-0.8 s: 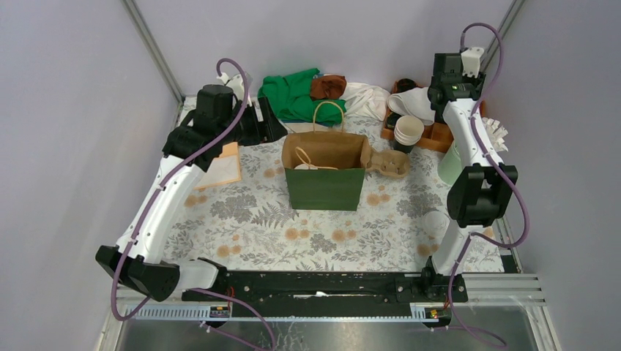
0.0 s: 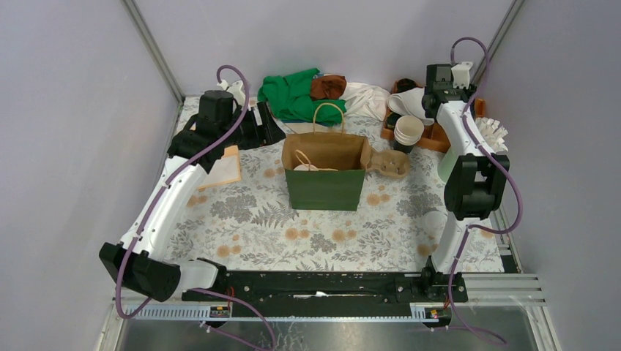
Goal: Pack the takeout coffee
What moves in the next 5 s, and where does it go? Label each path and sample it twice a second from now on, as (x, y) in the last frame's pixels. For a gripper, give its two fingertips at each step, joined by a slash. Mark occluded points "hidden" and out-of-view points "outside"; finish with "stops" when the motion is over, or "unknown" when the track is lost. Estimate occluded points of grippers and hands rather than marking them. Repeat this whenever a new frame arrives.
white wrapped straw: (475, 143) (475, 142) (482, 111) hidden (418, 86) (369, 131) (352, 153) stops
left gripper: (285, 135)/(266, 102) (285, 136)/(265, 103) (284, 139)/(260, 107) (282, 140)/(256, 108) (285, 132)/(257, 100) (285, 124)/(257, 91) (282, 123)/(254, 91) (270, 137)/(245, 108) (252, 161)/(229, 138) (251, 168)/(229, 149) (239, 154)/(197, 167)
right gripper: (475, 120)/(462, 120) (476, 120)/(468, 120) (481, 85)/(476, 85) (453, 62)/(448, 62) (437, 74)/(437, 70) (391, 110)/(390, 106) (371, 118)/(381, 137) (377, 141)/(388, 158) (402, 185)/(419, 191) (396, 195)/(412, 200) (403, 187)/(422, 193)

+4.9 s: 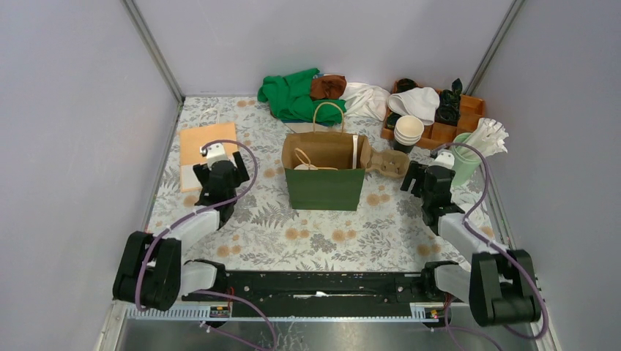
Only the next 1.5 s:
right gripper: (403, 189)/(419, 195) (407, 175)/(439, 182) (410, 165)/(453, 173) (410, 165)/(453, 173)

